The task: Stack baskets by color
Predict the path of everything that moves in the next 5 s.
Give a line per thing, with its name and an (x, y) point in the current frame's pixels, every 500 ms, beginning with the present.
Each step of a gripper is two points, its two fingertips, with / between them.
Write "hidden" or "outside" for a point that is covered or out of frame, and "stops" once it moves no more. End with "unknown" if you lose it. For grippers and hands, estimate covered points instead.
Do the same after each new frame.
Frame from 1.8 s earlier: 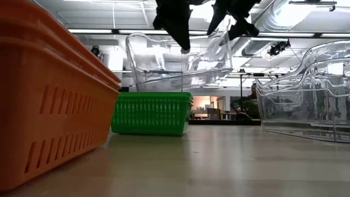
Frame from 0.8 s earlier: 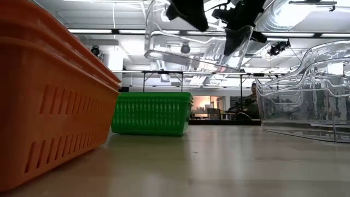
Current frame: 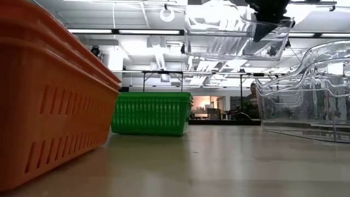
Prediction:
clear plastic bin: (237, 33) (301, 10) (309, 33) (311, 50) (311, 61) (313, 67) (315, 74) stops
robot's right gripper: (255, 41)/(255, 41) (271, 15)/(271, 15) (275, 33)/(275, 33) (277, 49)/(277, 49) (276, 60)/(276, 60) (282, 77)/(281, 78) (273, 51)/(266, 57) (262, 3)/(260, 15) (249, 2)/(249, 3) outside outside

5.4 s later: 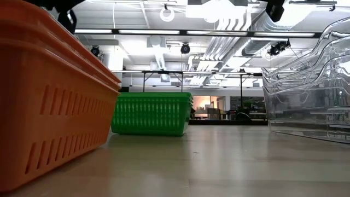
robot's left gripper: outside (87, 11)/(87, 11) (86, 33)/(86, 33) (84, 36)/(84, 36) (84, 36)/(84, 36) (84, 36)/(84, 36) (84, 36)/(84, 36) (84, 36)/(84, 36) (84, 36)/(84, 36) (86, 31)/(86, 30) (84, 30)/(84, 30)
robot's right gripper: outside outside outside outside (289, 4)/(289, 4) (280, 18)/(280, 18) (281, 41)/(281, 41) (278, 45)/(278, 45) (278, 45)/(278, 45) (283, 41)/(283, 41) (282, 43)/(282, 43)

